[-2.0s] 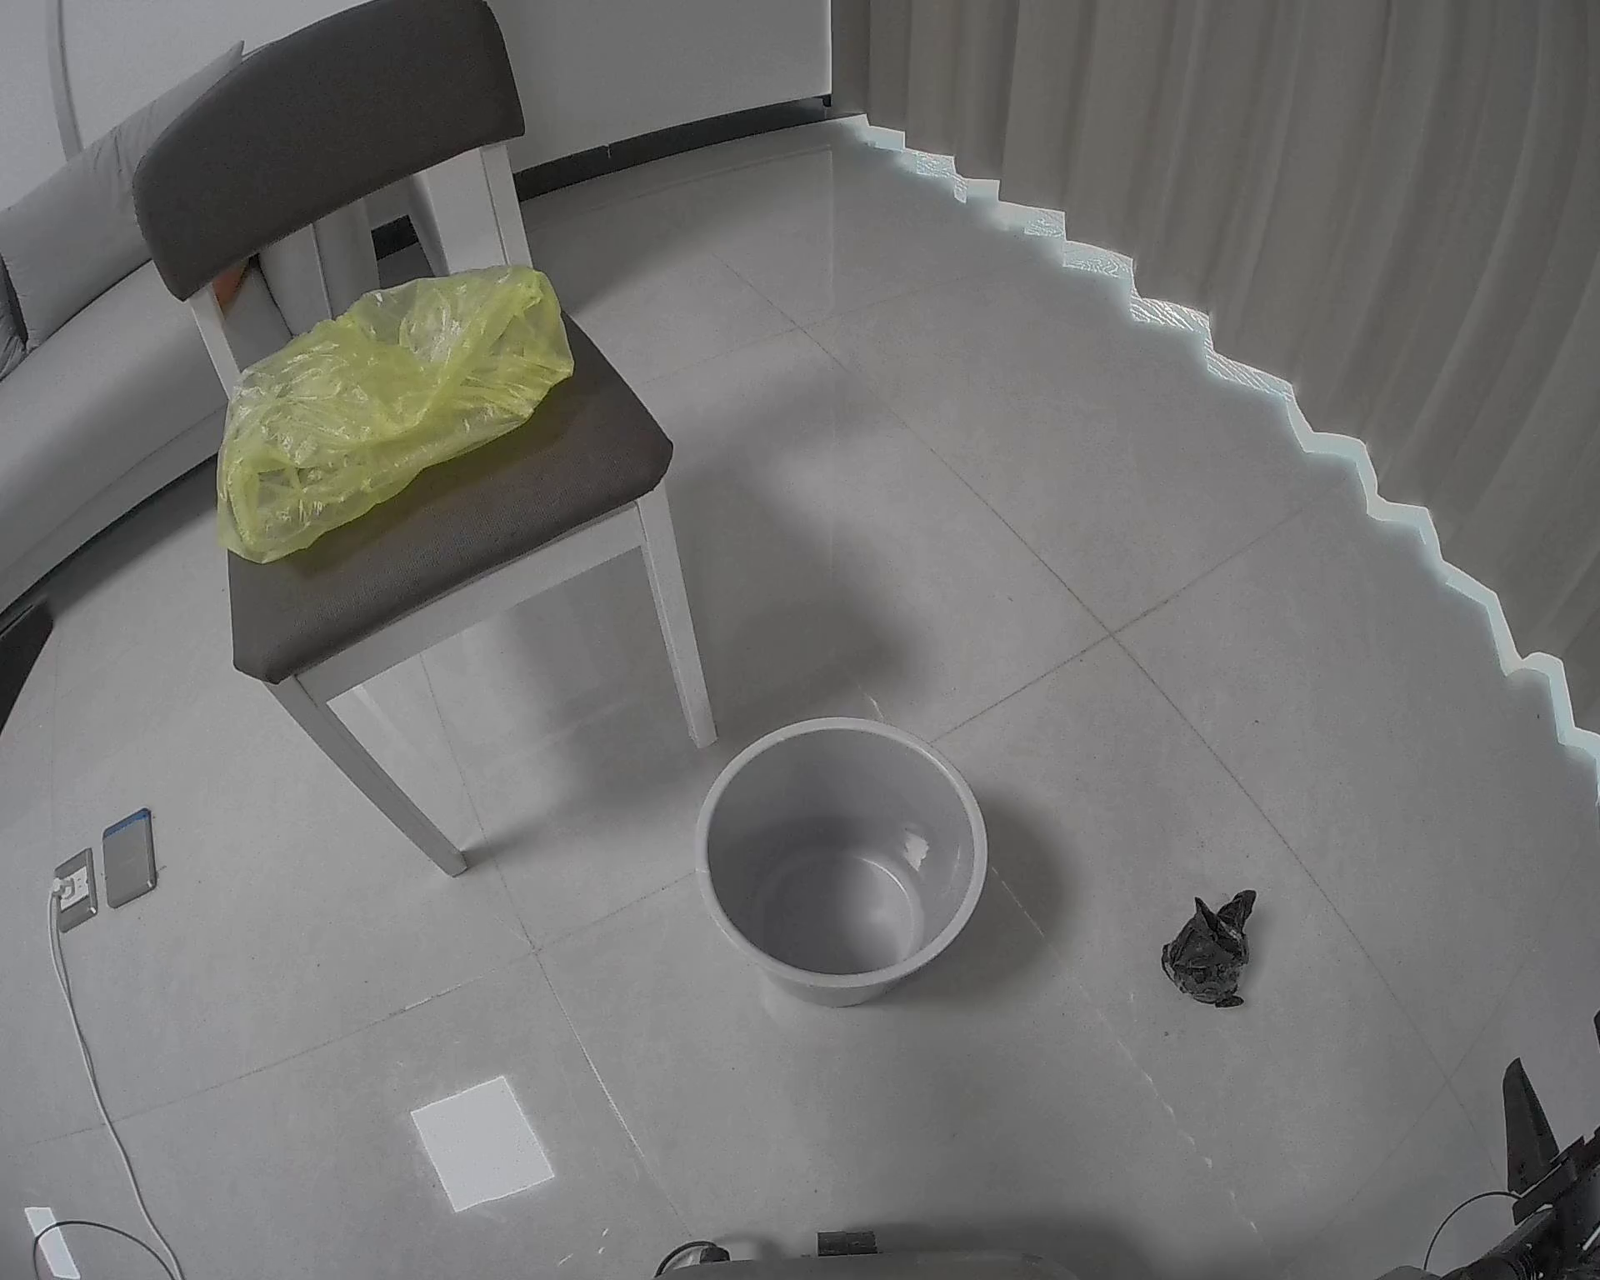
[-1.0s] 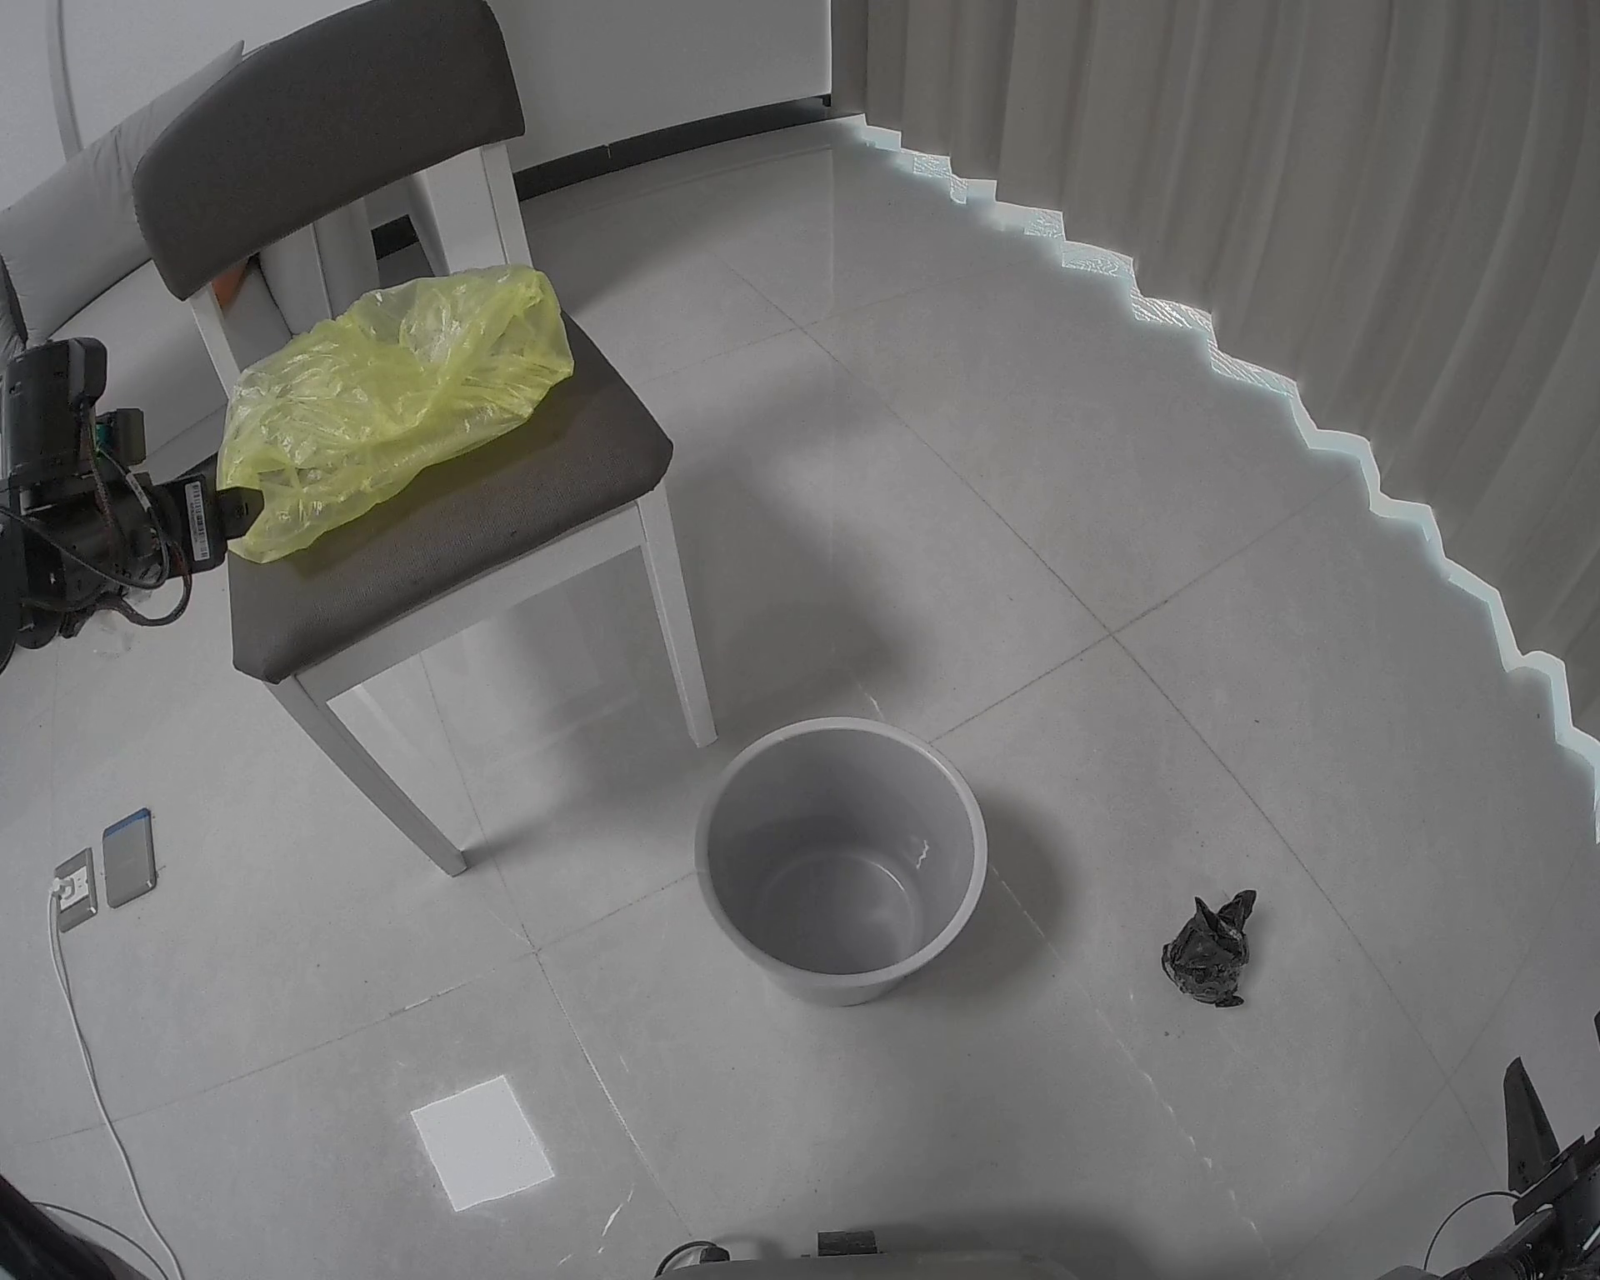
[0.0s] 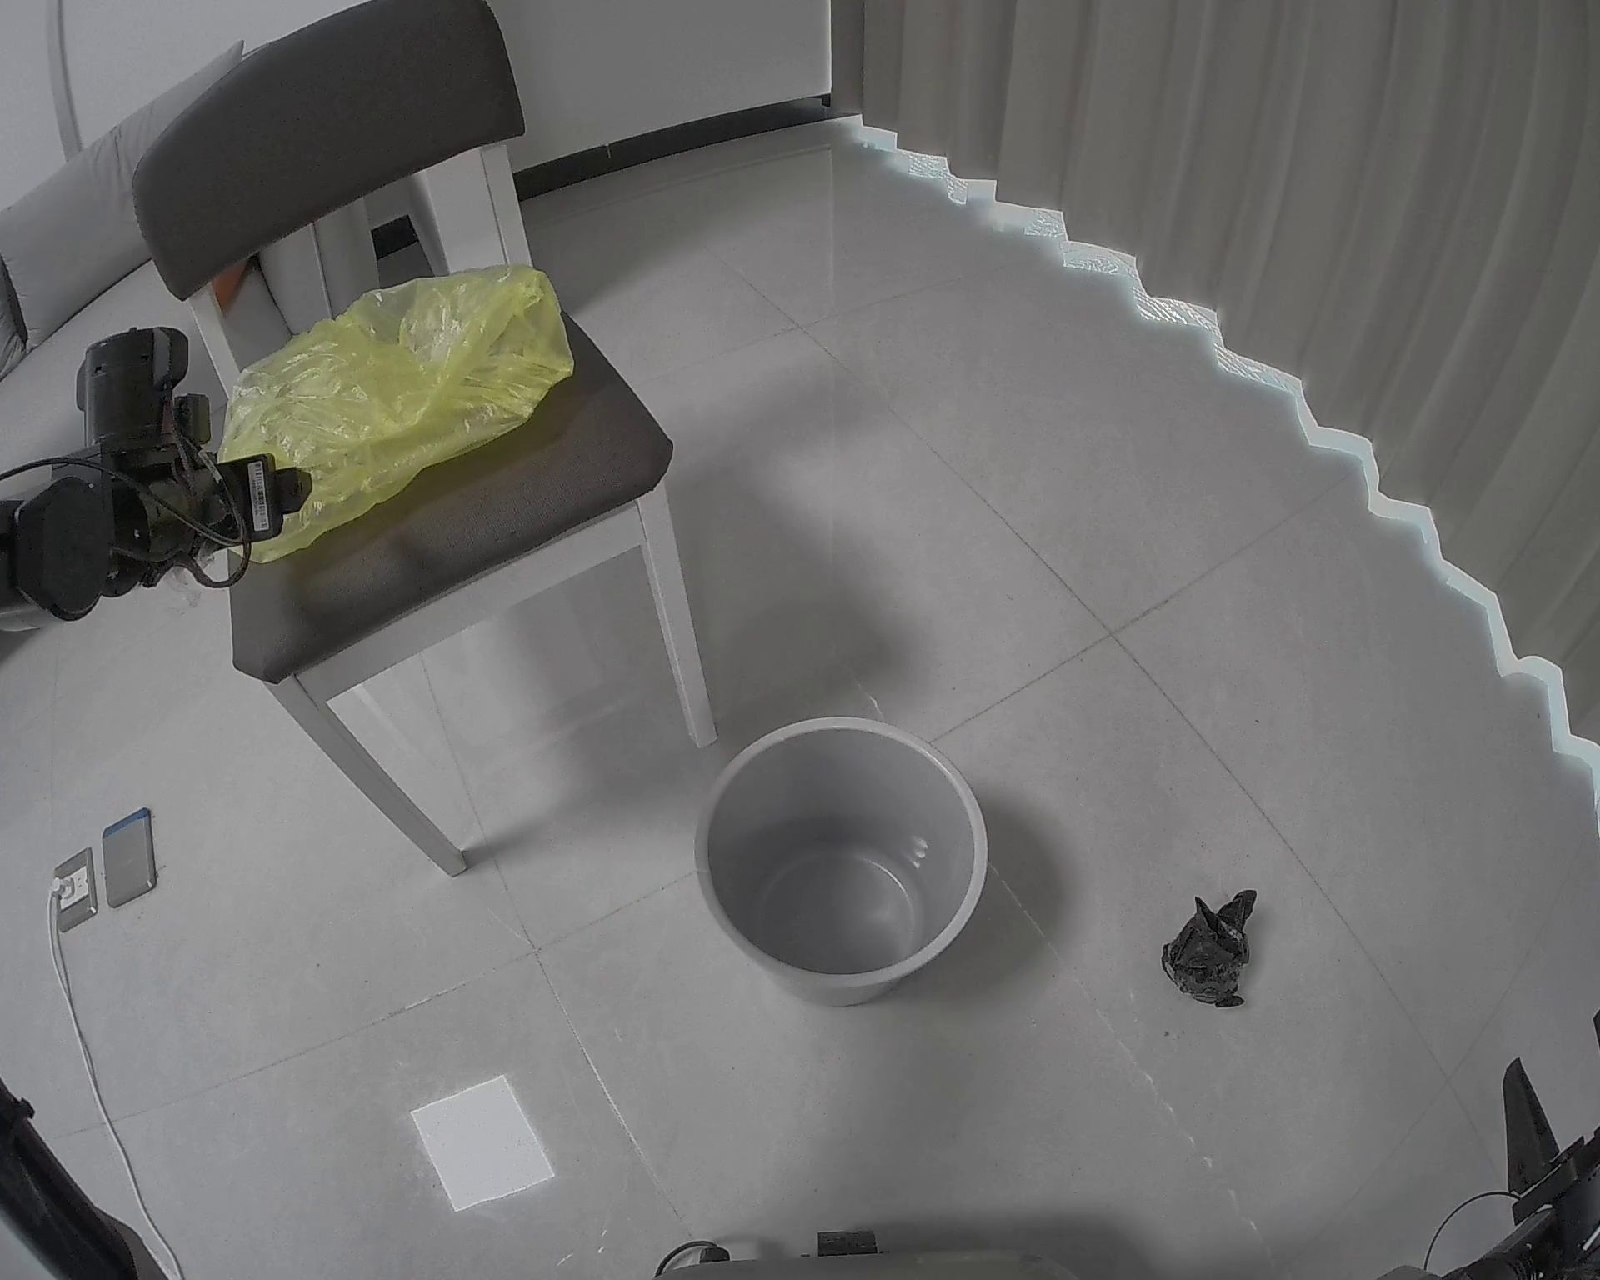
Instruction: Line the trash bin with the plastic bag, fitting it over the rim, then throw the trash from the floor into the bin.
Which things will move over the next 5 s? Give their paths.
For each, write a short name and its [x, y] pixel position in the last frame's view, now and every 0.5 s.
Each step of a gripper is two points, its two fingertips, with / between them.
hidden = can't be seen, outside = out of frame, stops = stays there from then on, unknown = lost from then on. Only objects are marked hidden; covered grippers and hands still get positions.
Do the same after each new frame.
yellow plastic bag: [388, 405] [388, 405] [388, 405] [416, 413] [444, 422] [578, 422] [709, 412] [795, 440] [879, 466] [899, 474] [904, 471]
robot's left gripper: [200, 516]/[307, 496] [192, 516]/[294, 495] [237, 519]/[267, 512] [263, 477]/[268, 476] [363, 291]/[370, 291] [348, 215]/[353, 221] [489, 157]/[496, 163] [625, 114]/[635, 119] [730, 123]/[743, 129] [756, 110]/[769, 116] [789, 109]/[803, 114]
robot's right gripper: [1520, 1061]/outside [1520, 1060]/outside [1516, 1065]/outside outside outside [1446, 418]/[1514, 432] [1286, 464]/[1360, 484] [1192, 528]/[1270, 541] [1153, 666]/[1238, 648] [1163, 741]/[1243, 711] [1176, 703]/[1180, 702]

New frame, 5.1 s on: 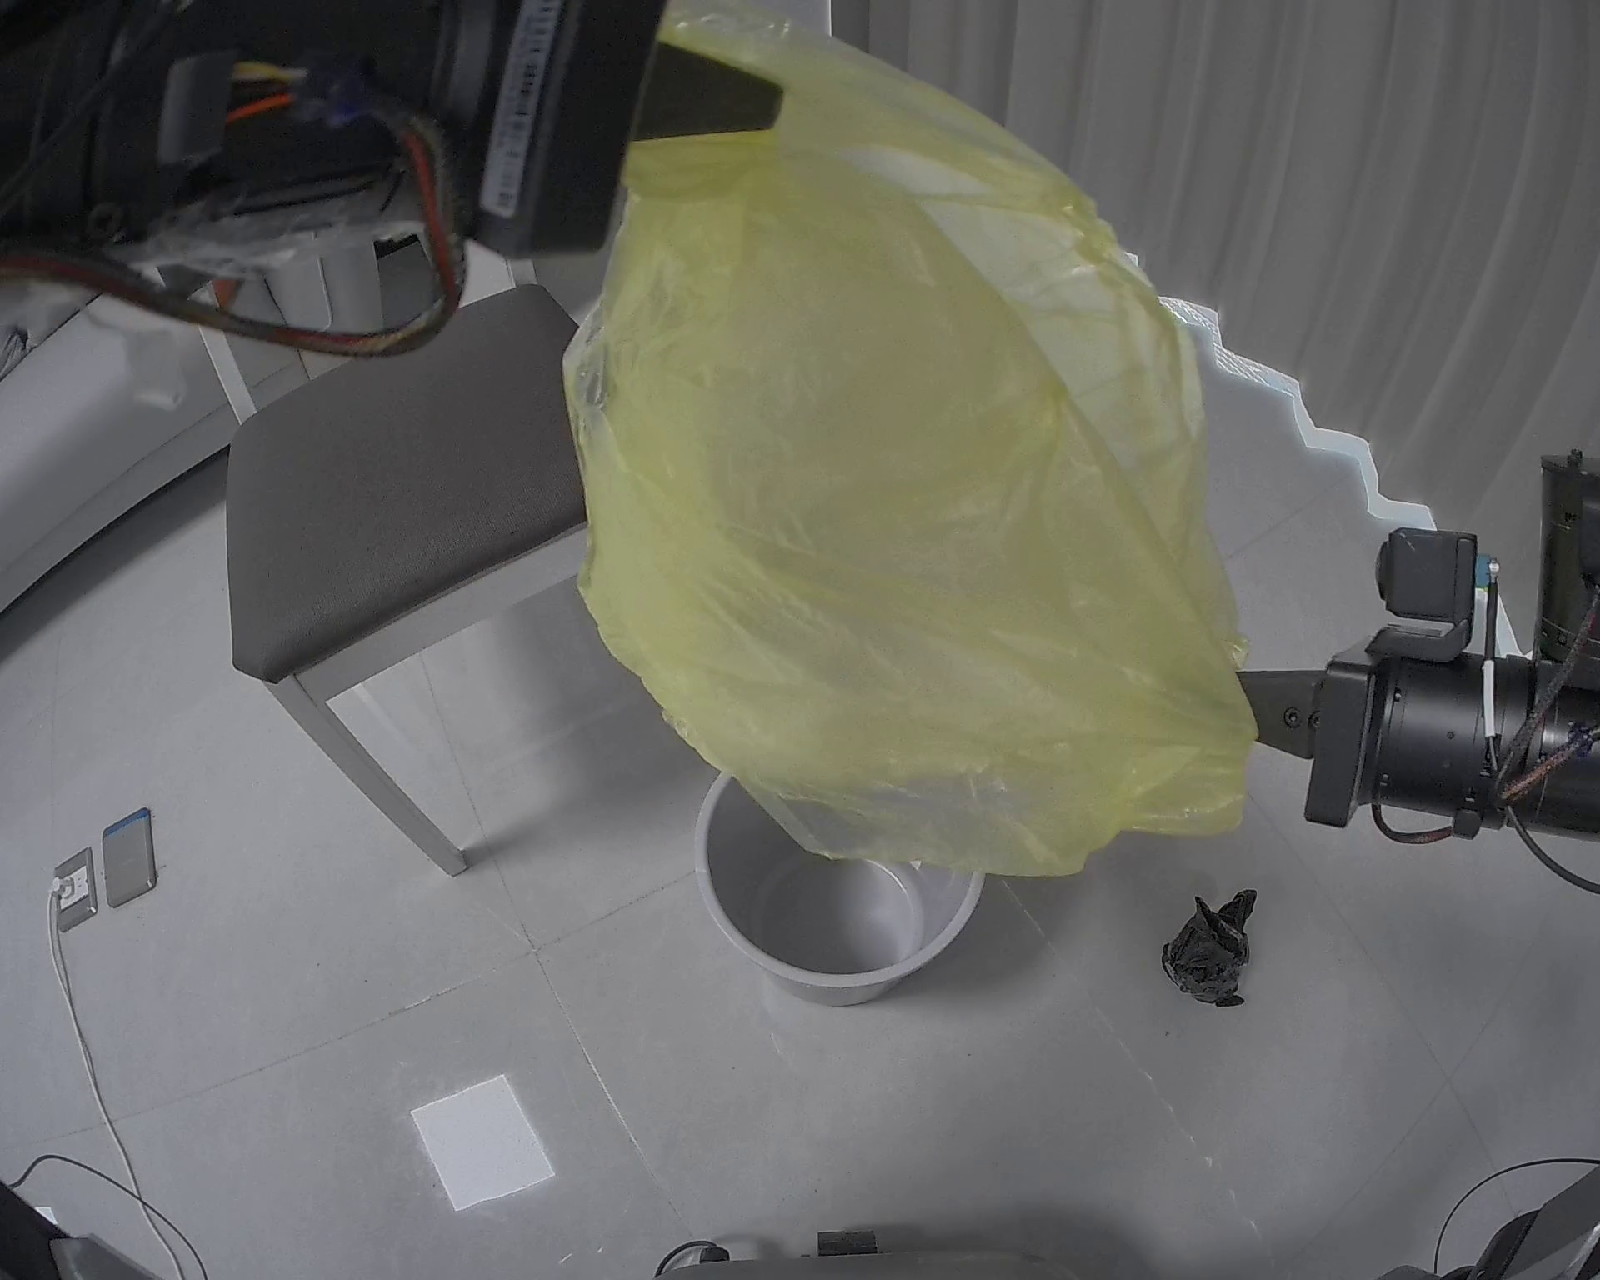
yellow plastic bag: [905, 470] [872, 598] [858, 726] [882, 796] [892, 828] [850, 862] [847, 857] [843, 851] [839, 852] [834, 861] [828, 875]
robot's left gripper: [771, 120]/[785, 124] [709, 466]/[721, 467] [689, 618]/[698, 618] [738, 733]/[745, 732] [753, 783]/[760, 782] [707, 828]/[713, 827] [674, 835]/[680, 834] [695, 812]/[701, 810] [704, 780]/[710, 779] [635, 801]/[742, 777] [593, 775]/[703, 750]
robot's right gripper: [1164, 692]/[1168, 690] [1100, 706]/[1106, 706] [1068, 769]/[1073, 768] [1064, 778]/[1069, 778] [1046, 806]/[1050, 806] [987, 851]/[991, 850] [972, 854]/[977, 854] [972, 822]/[1064, 810] [941, 793]/[1036, 775] [913, 782]/[1006, 748] [853, 799]/[937, 736]

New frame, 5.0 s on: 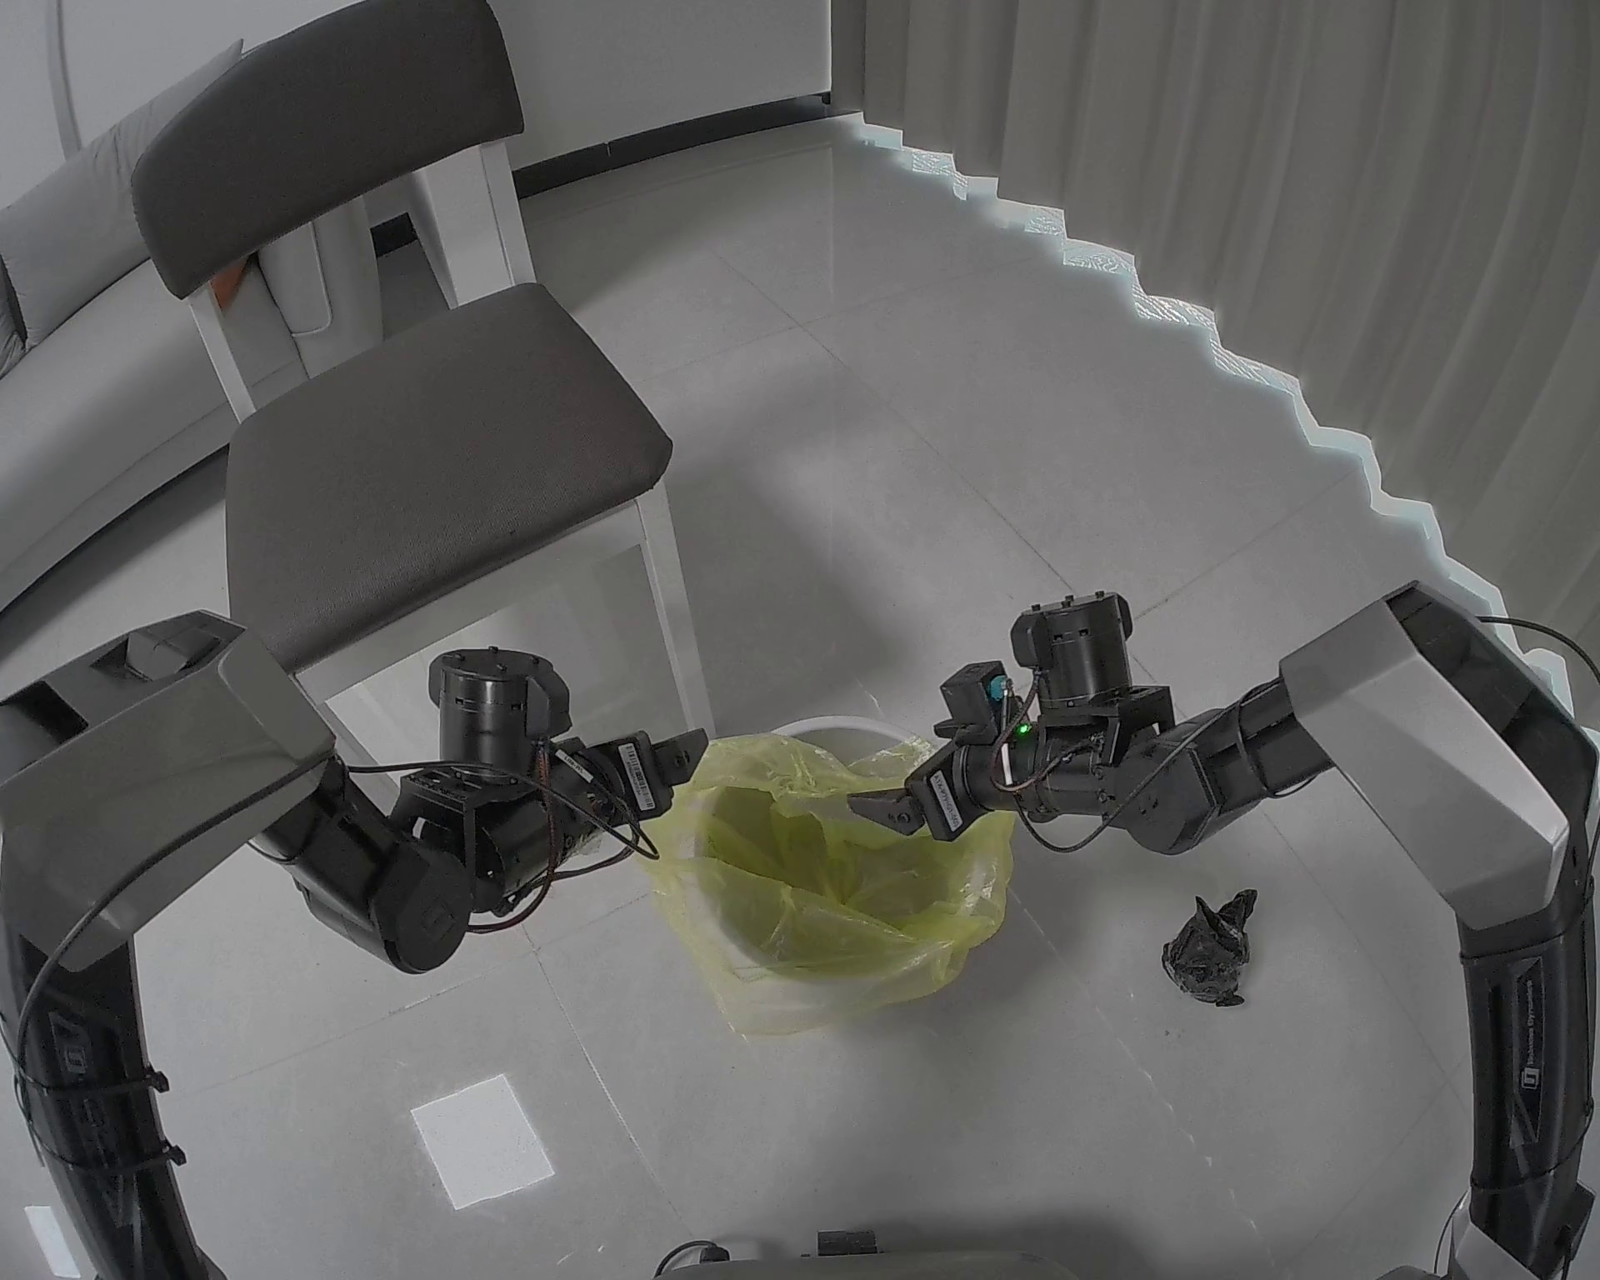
yellow plastic bag: [828, 875] [823, 875] [835, 870] [835, 830] [837, 837] [839, 845] [842, 858] stops
robot's left gripper: [593, 775]/[703, 750] [566, 773]/[675, 748] [554, 771]/[662, 745] [555, 770]/[663, 745] [551, 768]/[659, 742] [544, 771]/[651, 744] [532, 779]/[640, 753] [524, 781]/[631, 755] [539, 809]/[650, 797] [569, 827]/[673, 819] [583, 847]/[682, 840]
robot's right gripper: [853, 799]/[937, 736] [835, 806]/[914, 740] [891, 762]/[897, 757] [902, 657]/[906, 654] [908, 680]/[912, 677] [935, 658]/[939, 655] [893, 730]/[918, 713] [867, 675]/[952, 618] [973, 705]/[1058, 644] [1045, 789]/[1130, 725] [1036, 806]/[1121, 741]

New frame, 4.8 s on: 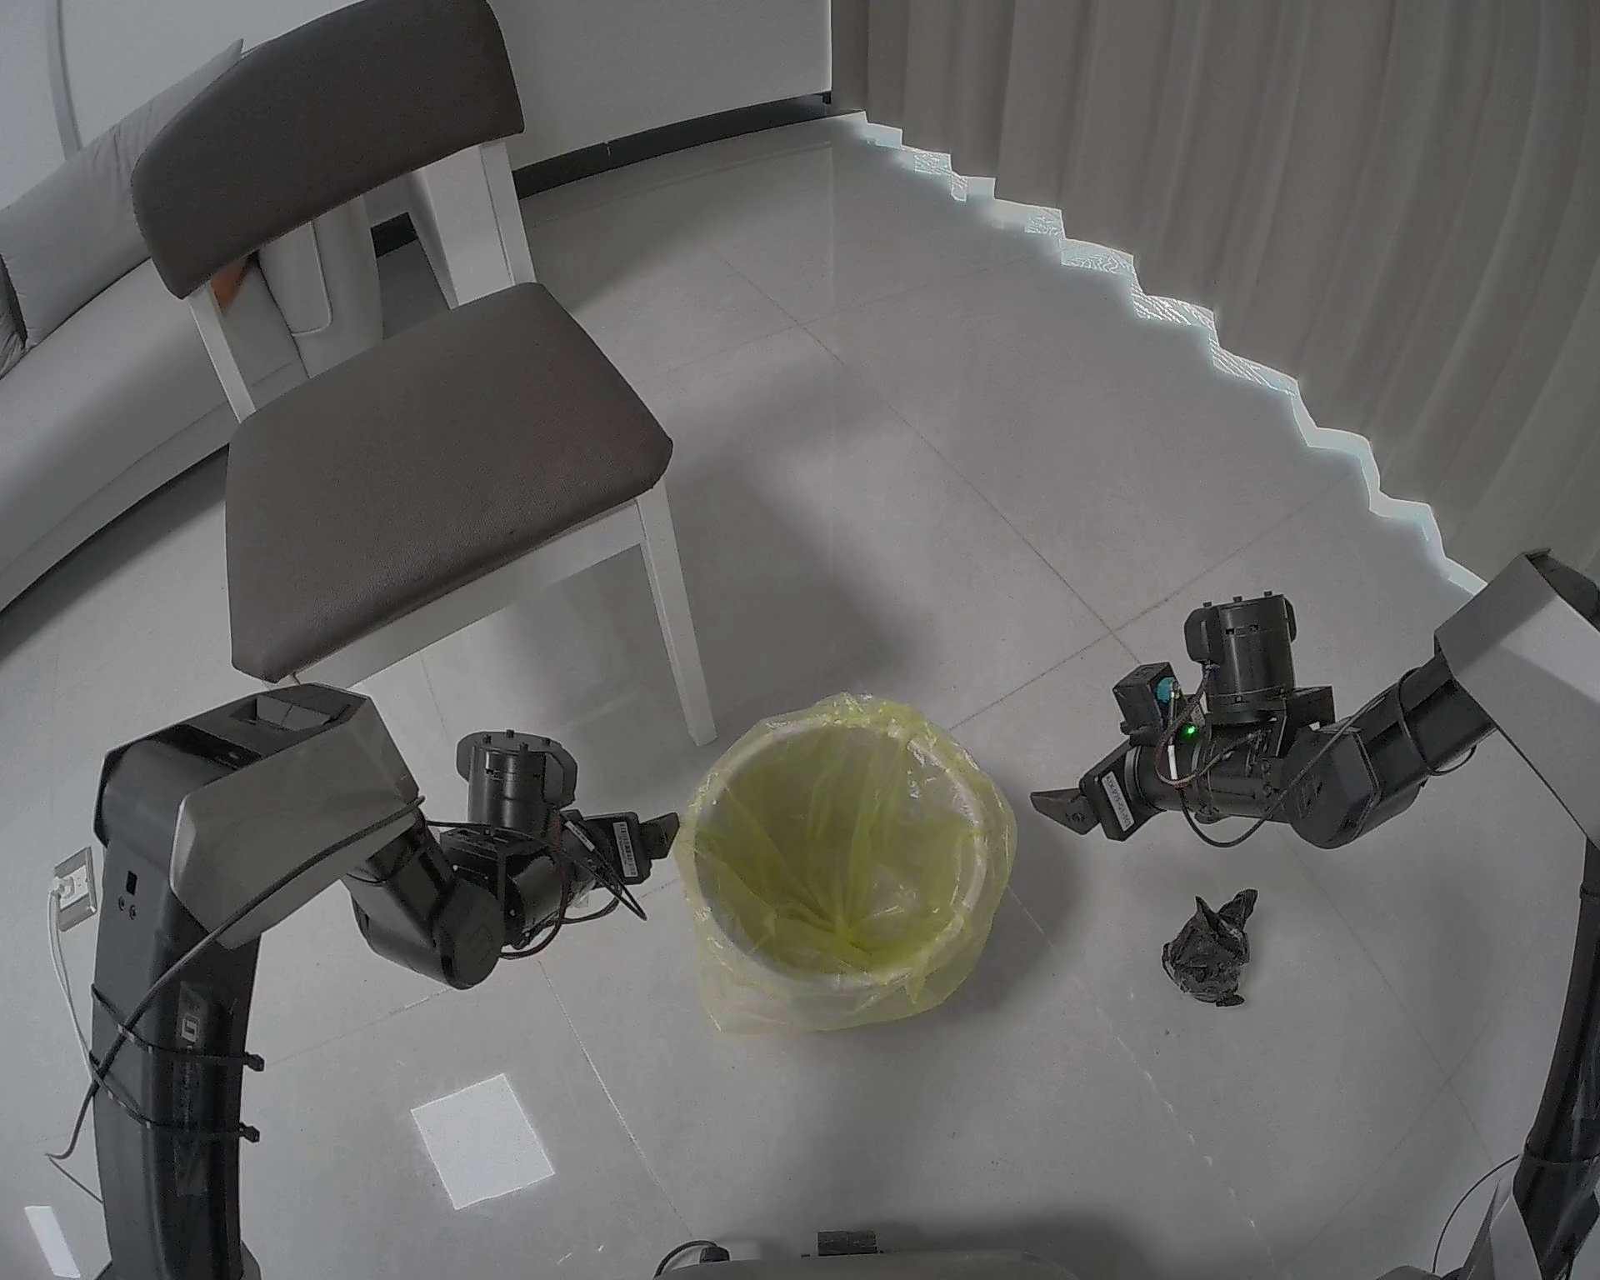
crumpled black trash: [1208, 950] [1208, 950] [1208, 950] [1208, 950] [1208, 950] [1208, 950] [1208, 950] [1207, 952] [1206, 959] [1209, 964] [1176, 959]
robot's left gripper: [575, 837]/[675, 829] [584, 849]/[683, 842] [505, 802]/[604, 785] [480, 762]/[581, 739] [486, 752]/[588, 727] [486, 739]/[588, 715] [498, 746]/[601, 724] stops
robot's right gripper: [1037, 797]/[1123, 733] [1033, 817]/[1117, 752] [999, 822]/[1081, 761] [975, 859]/[1053, 800] [976, 881]/[1054, 823] [1117, 861]/[1192, 810] [1177, 909]/[1249, 860] [1183, 938]/[1254, 888] [1212, 925]/[1234, 909] [1227, 926]/[1231, 923] [1245, 908]/[1249, 906]

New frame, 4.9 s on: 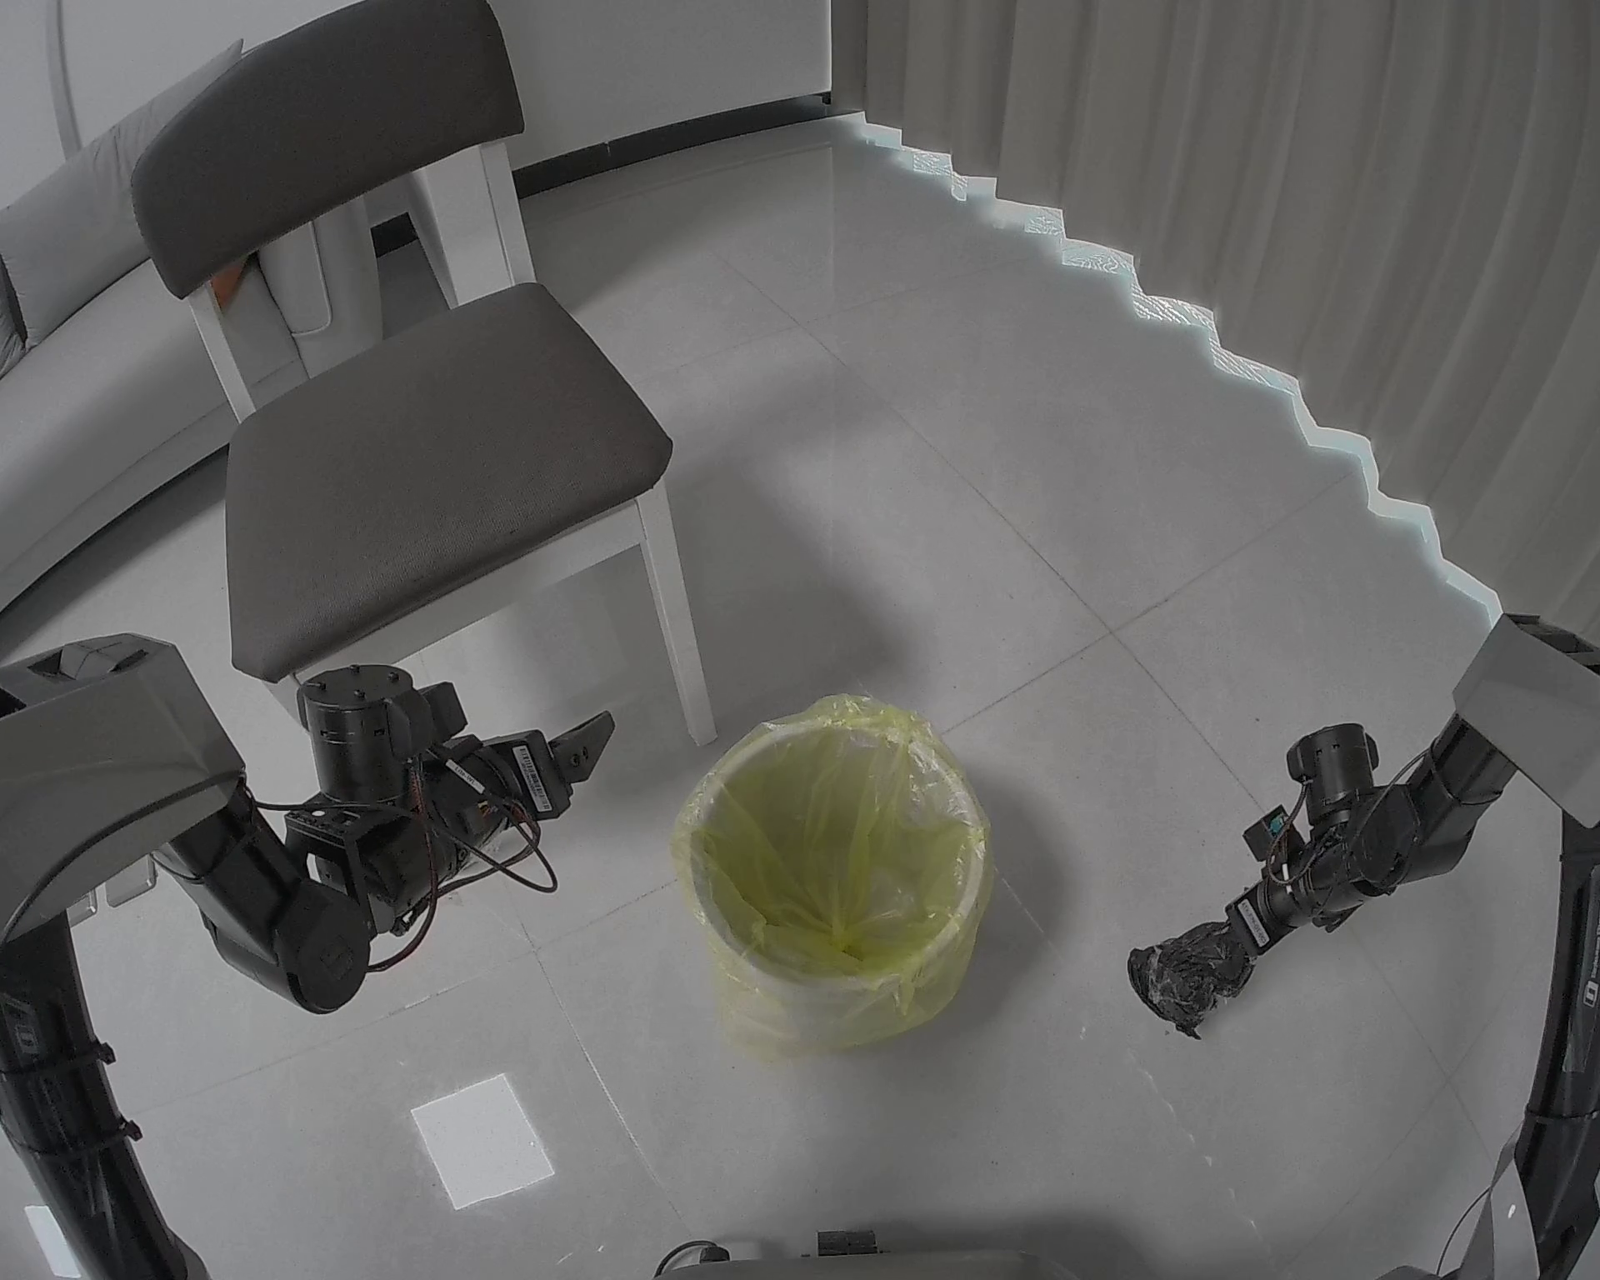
crumpled black trash: [1188, 975] [1131, 895] [1069, 804] [973, 752] [870, 799] [820, 865] [820, 888] [845, 882] [835, 899] [825, 913] [822, 921]
robot's left gripper: [505, 750]/[611, 732] [490, 747]/[596, 727] [483, 774]/[590, 754] [476, 788]/[582, 767] [467, 780]/[574, 758] [466, 780]/[572, 757] [459, 783]/[565, 760] [459, 799]/[563, 776] [453, 802]/[557, 779] [457, 816]/[561, 795] [467, 816]/[571, 797]
robot's right gripper: [1243, 918]/[1247, 916] [1215, 839]/[1219, 836] [1131, 736]/[1135, 731] [1016, 644]/[1022, 639] [869, 735]/[874, 730] [806, 845]/[810, 840] [825, 821]/[830, 816] [890, 794]/[894, 790] [831, 840]/[836, 836] [831, 855]/[835, 851] [838, 874]/[845, 867]

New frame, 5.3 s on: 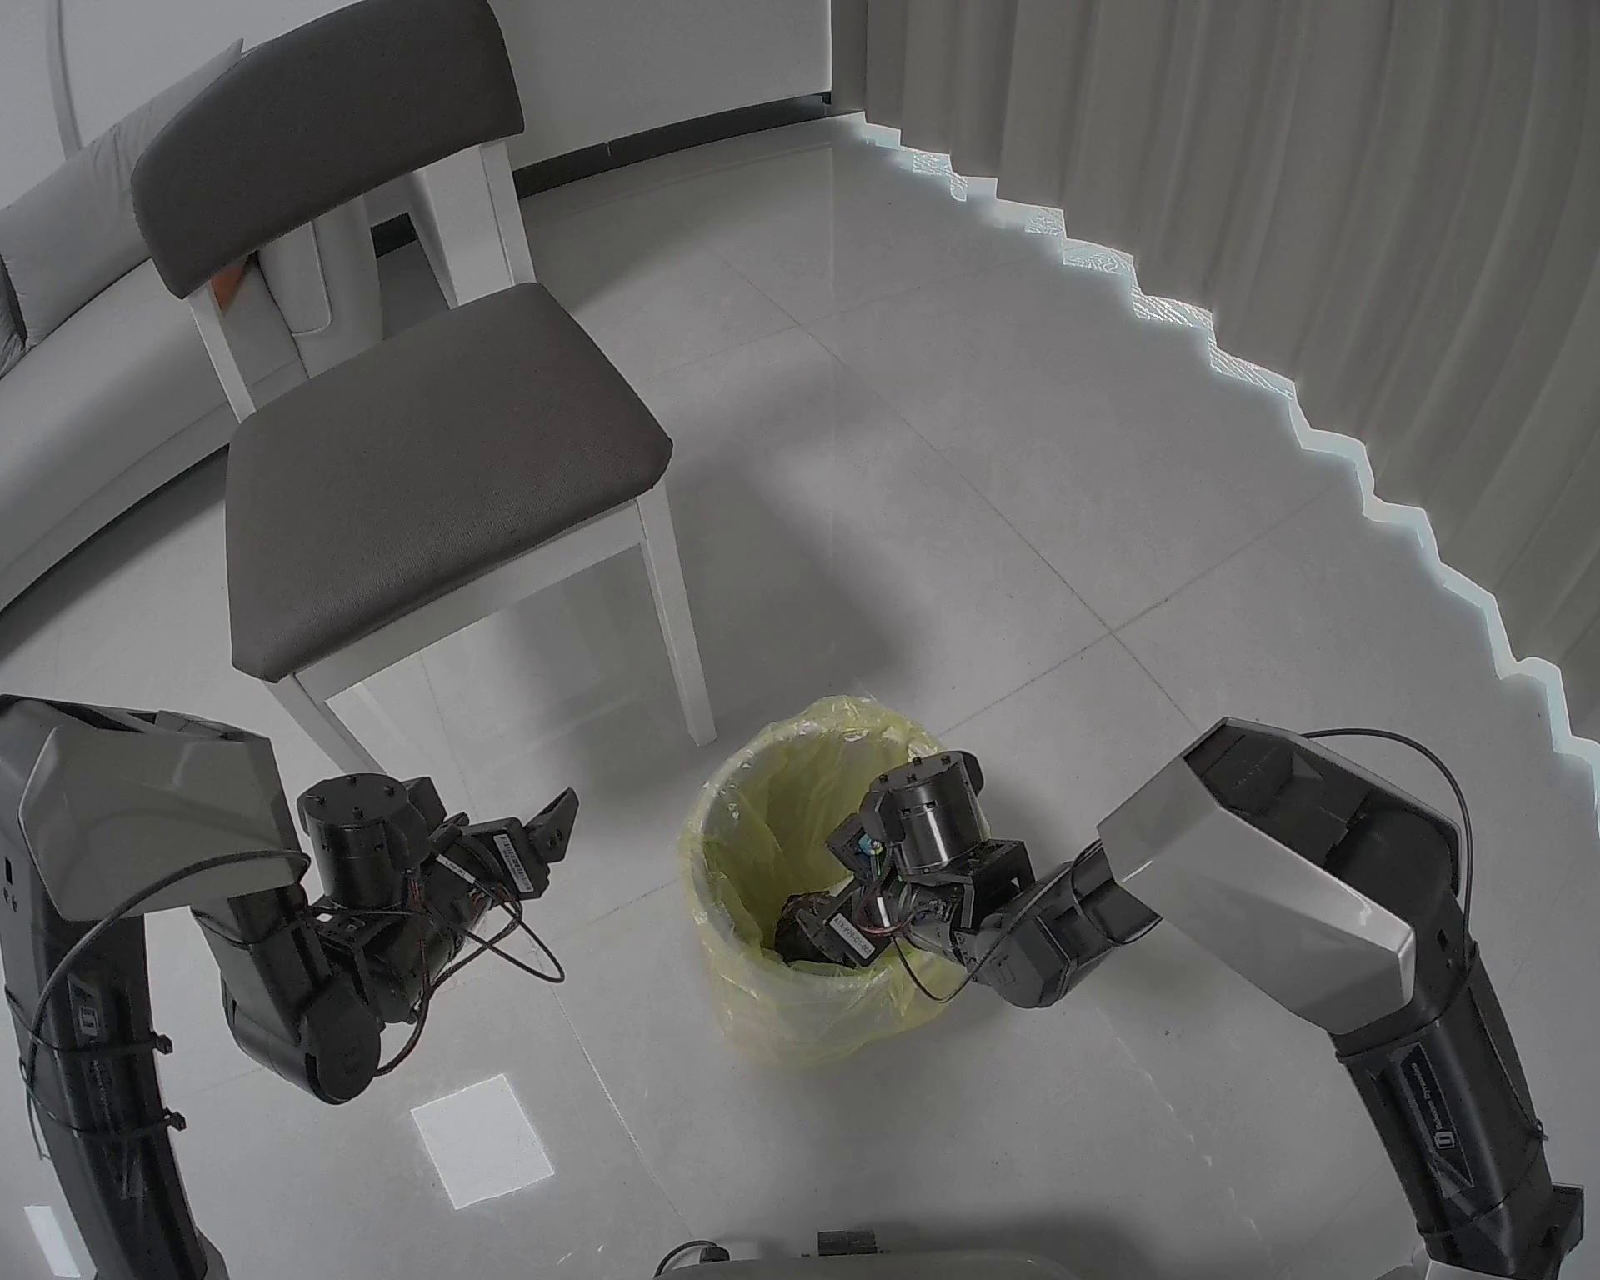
robot's left gripper: [471, 825]/[574, 806] [498, 839]/[601, 833] [498, 854]/[599, 864] [537, 854]/[640, 870] [600, 867]/[698, 889] [615, 884]/[710, 903] [612, 844]/[707, 855] [565, 833]/[660, 840] [432, 760]/[533, 762] [276, 777]/[375, 780] [156, 860]/[241, 884]
robot's right gripper: [805, 913]/[883, 836] [858, 865]/[951, 794] [1021, 796]/[1124, 739] [1140, 800]/[1248, 747] [1220, 820]/[1328, 767] [1230, 836]/[1338, 781] [1234, 832]/[1342, 778] [1261, 804]/[1370, 752] [1392, 763]/[1496, 726] [1526, 943]/outside [1580, 1004]/outside

